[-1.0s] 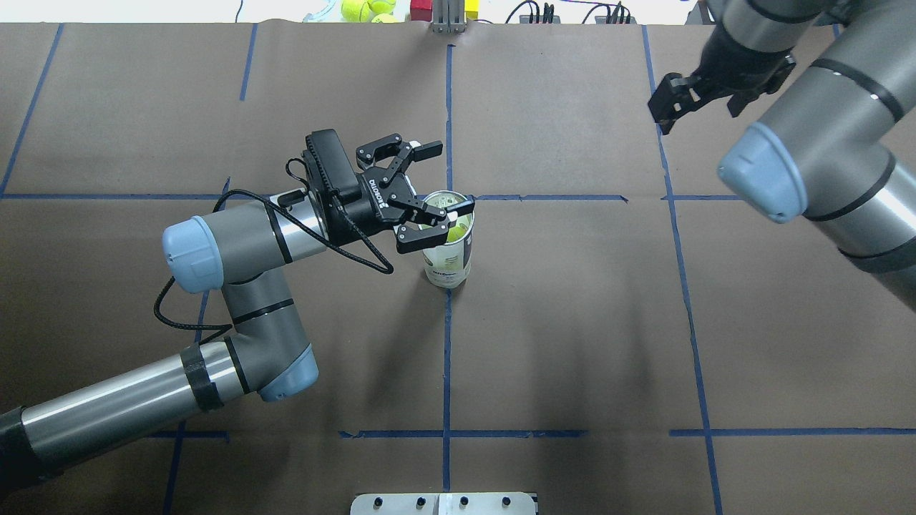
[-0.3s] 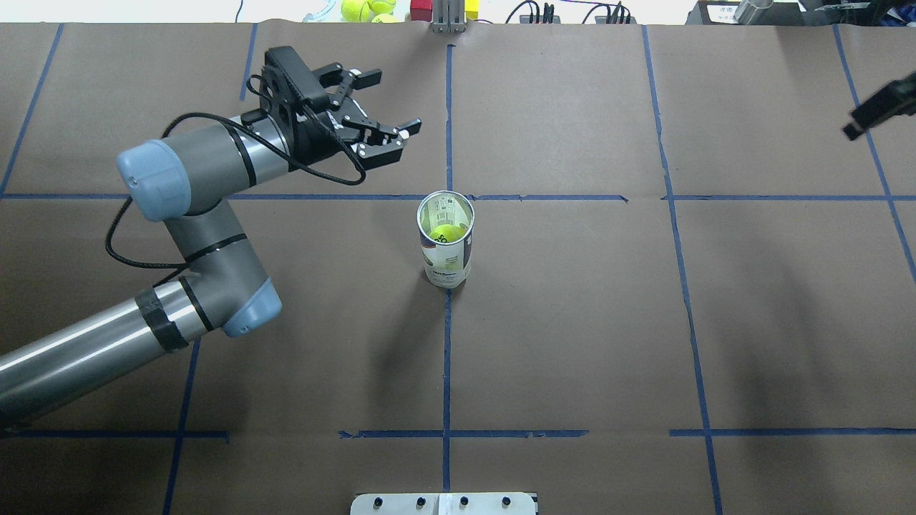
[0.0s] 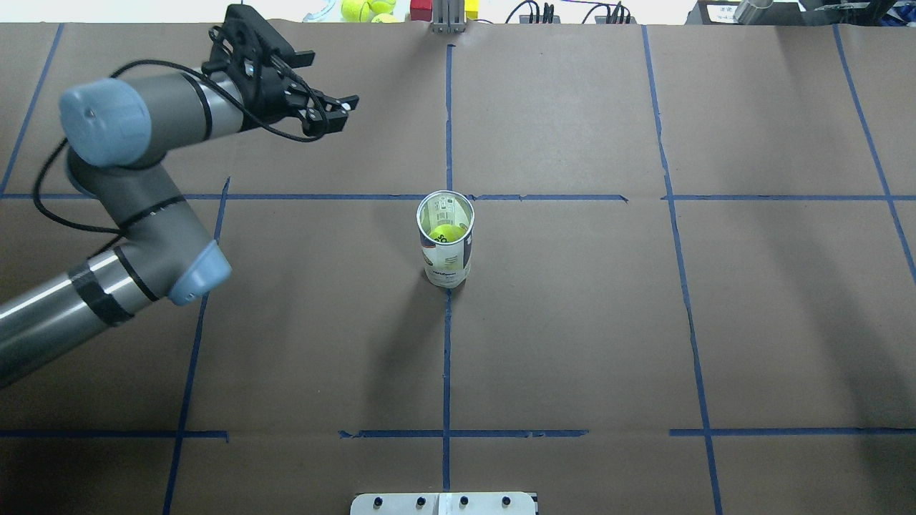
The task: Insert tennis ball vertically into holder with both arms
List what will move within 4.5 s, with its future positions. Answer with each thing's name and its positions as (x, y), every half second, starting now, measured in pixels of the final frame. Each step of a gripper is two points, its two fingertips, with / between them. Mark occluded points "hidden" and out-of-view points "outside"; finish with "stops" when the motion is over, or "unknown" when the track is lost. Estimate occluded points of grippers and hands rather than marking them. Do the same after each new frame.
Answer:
robot's left gripper: (317, 59)/(357, 100) (236, 60)/(282, 98) (157, 51)/(199, 98) outside/(49, 82) outside outside outside outside outside outside

